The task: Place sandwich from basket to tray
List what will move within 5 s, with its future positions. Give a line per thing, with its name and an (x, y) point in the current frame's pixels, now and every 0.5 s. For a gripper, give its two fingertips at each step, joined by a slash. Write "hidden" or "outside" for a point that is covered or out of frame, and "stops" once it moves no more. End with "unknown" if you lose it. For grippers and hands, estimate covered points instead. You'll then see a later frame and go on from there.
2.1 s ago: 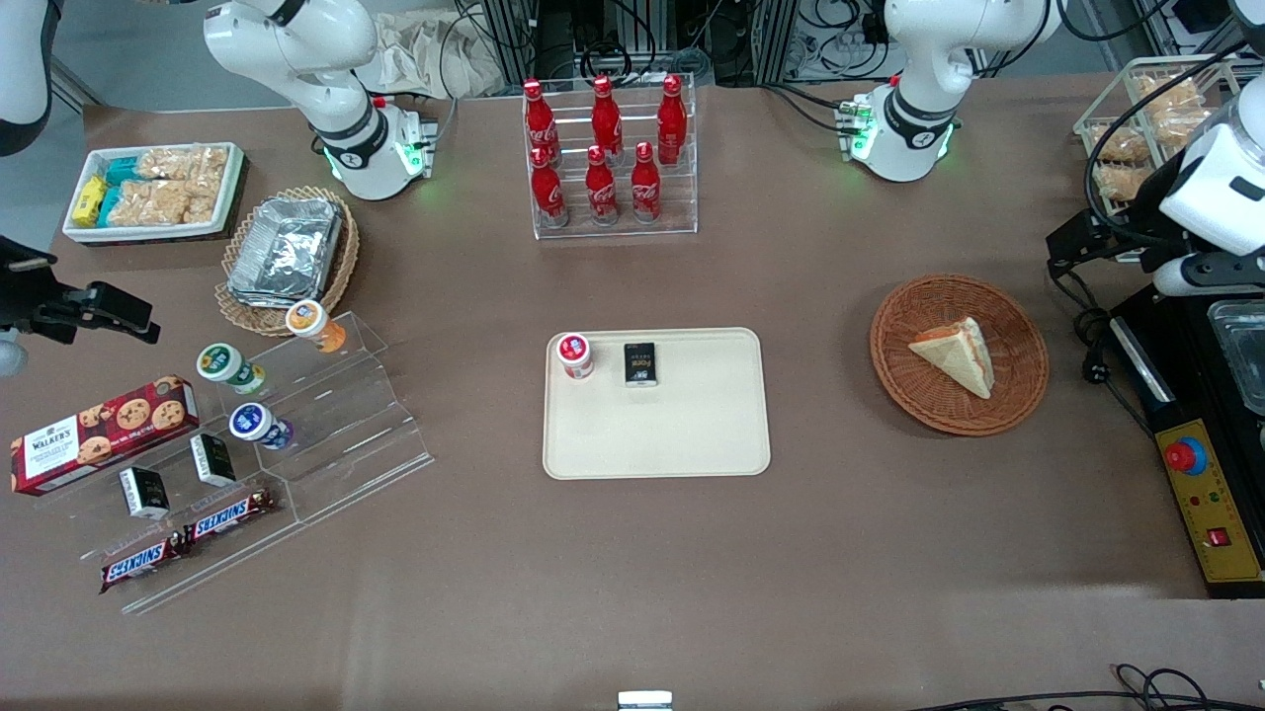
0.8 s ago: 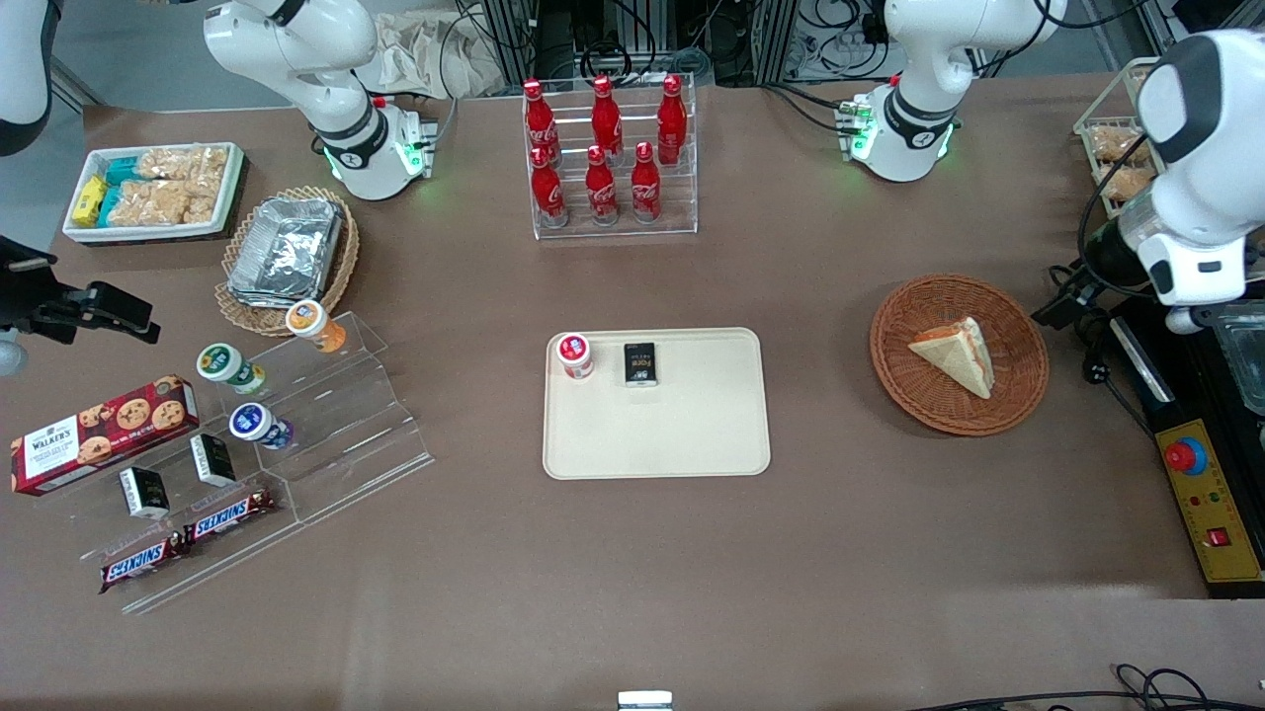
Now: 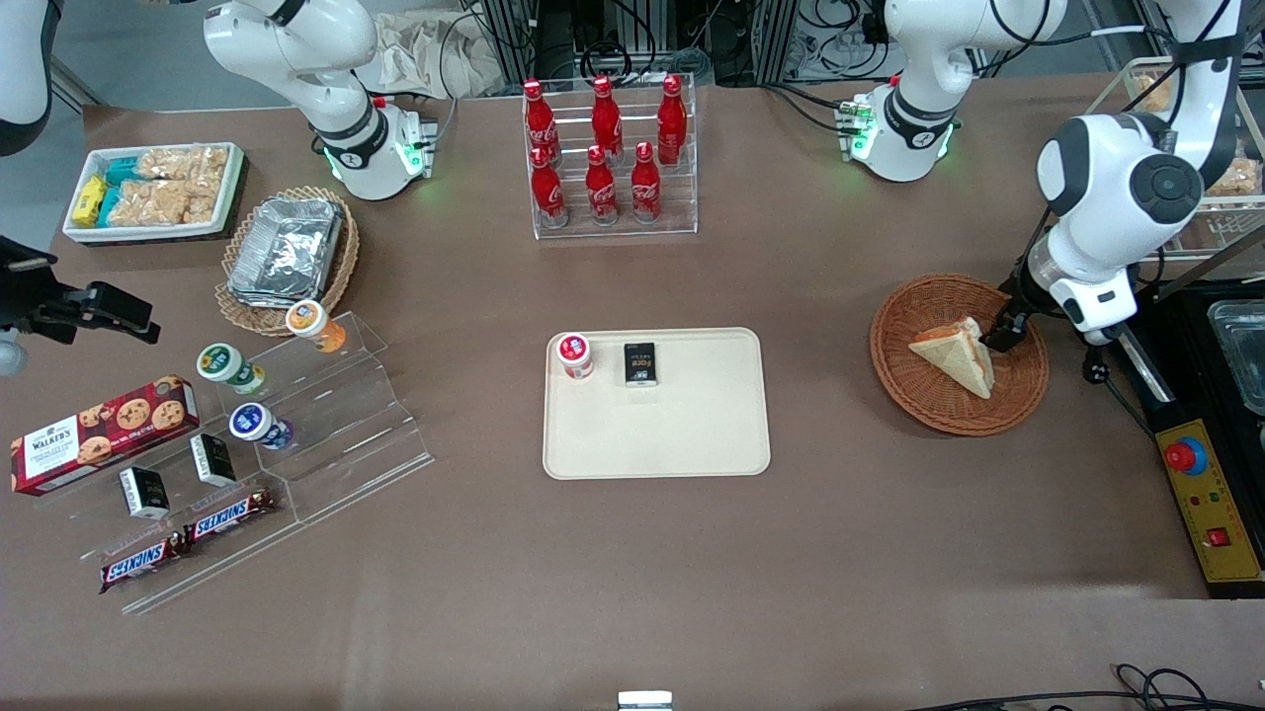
gripper: (988, 343)/(1003, 296) (973, 343)/(989, 297) (964, 345)/(980, 301) (959, 348)/(975, 304) (968, 352)/(983, 307) (990, 334)/(1007, 284) (1027, 306)/(1054, 252) (1008, 325)/(1034, 277) (974, 340)/(997, 296) (961, 347)/(983, 304) (963, 351)/(983, 309)

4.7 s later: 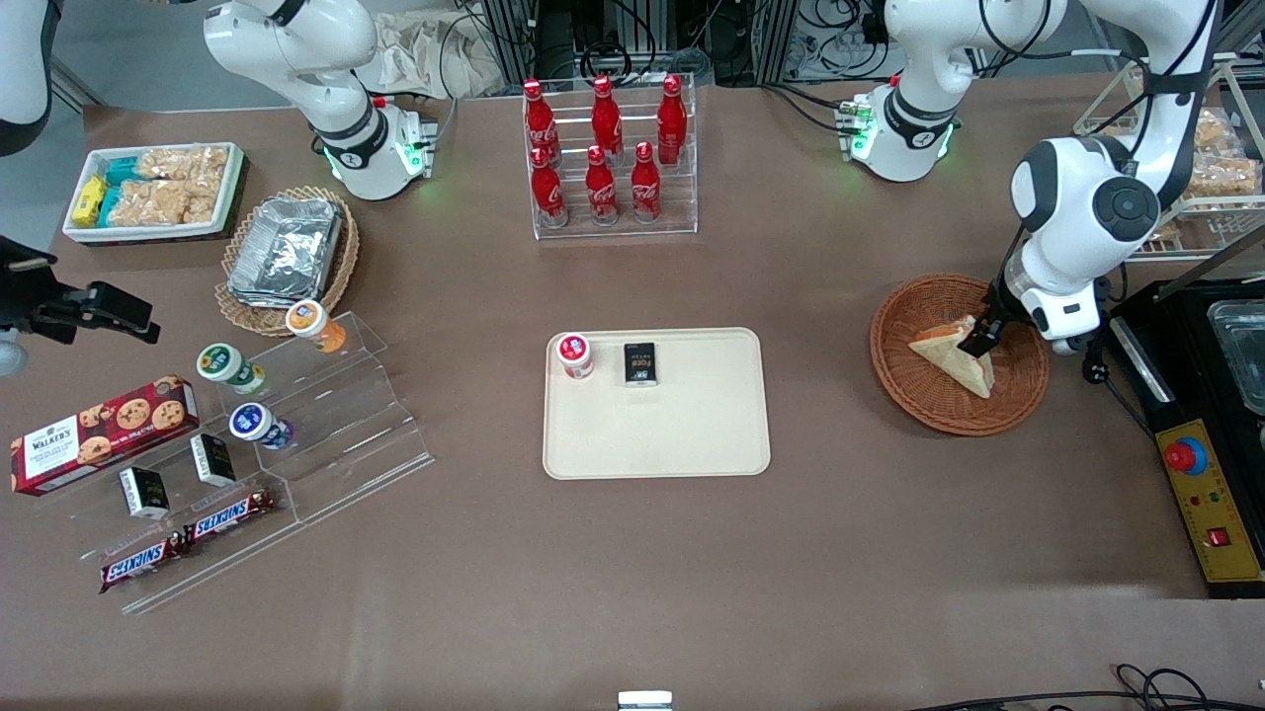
triangular sandwich: (957, 354) (957, 354) (958, 359) (967, 367) (995, 351) (958, 312) (826, 312) (717, 383) (719, 400) stops
gripper: (966, 348)/(987, 306) (960, 353)/(980, 311) (955, 356)/(971, 320) (963, 370)/(969, 354) (989, 353)/(996, 343) (1017, 285)/(1030, 277) (798, 264)/(813, 261) (704, 352)/(717, 351) (713, 377)/(725, 376) (717, 384)/(729, 384) (701, 390)/(746, 387)

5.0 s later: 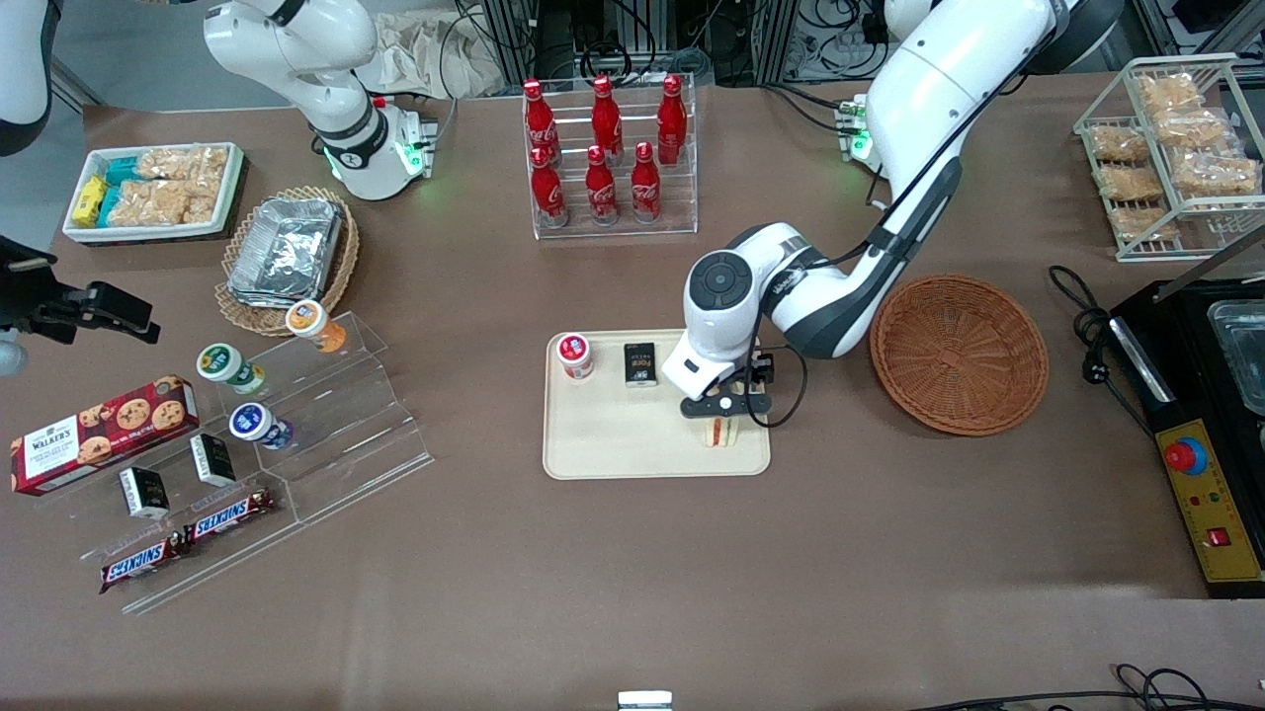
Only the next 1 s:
gripper: (701, 390)/(747, 387) (742, 389)/(801, 374) (859, 362)/(924, 327)

